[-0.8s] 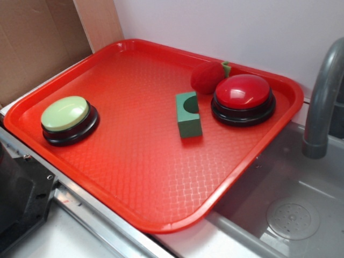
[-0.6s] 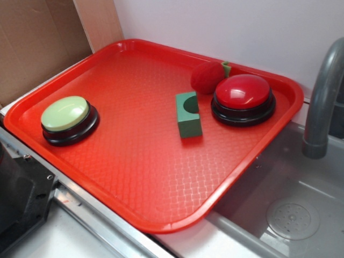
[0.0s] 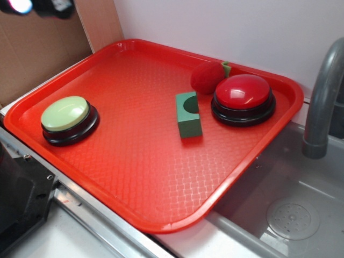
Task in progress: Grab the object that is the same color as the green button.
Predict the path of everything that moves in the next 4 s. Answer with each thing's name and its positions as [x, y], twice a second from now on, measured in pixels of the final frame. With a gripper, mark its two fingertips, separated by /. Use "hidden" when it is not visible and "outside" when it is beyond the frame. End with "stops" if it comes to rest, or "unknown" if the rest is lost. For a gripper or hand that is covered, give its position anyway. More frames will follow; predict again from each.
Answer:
green arch block: [188, 114] [188, 114] [188, 114] [188, 114] [189, 114] [183, 116] [176, 116] [160, 85] [118, 23]
robot's right gripper: [34, 20]/[66, 23] [108, 63]/[147, 59] [147, 96]/[189, 91] [162, 113]/[203, 108] [163, 119]/[203, 115] [162, 120]/[194, 120] [165, 121]/[189, 122] [152, 87]/[175, 91] [124, 25]/[144, 29]

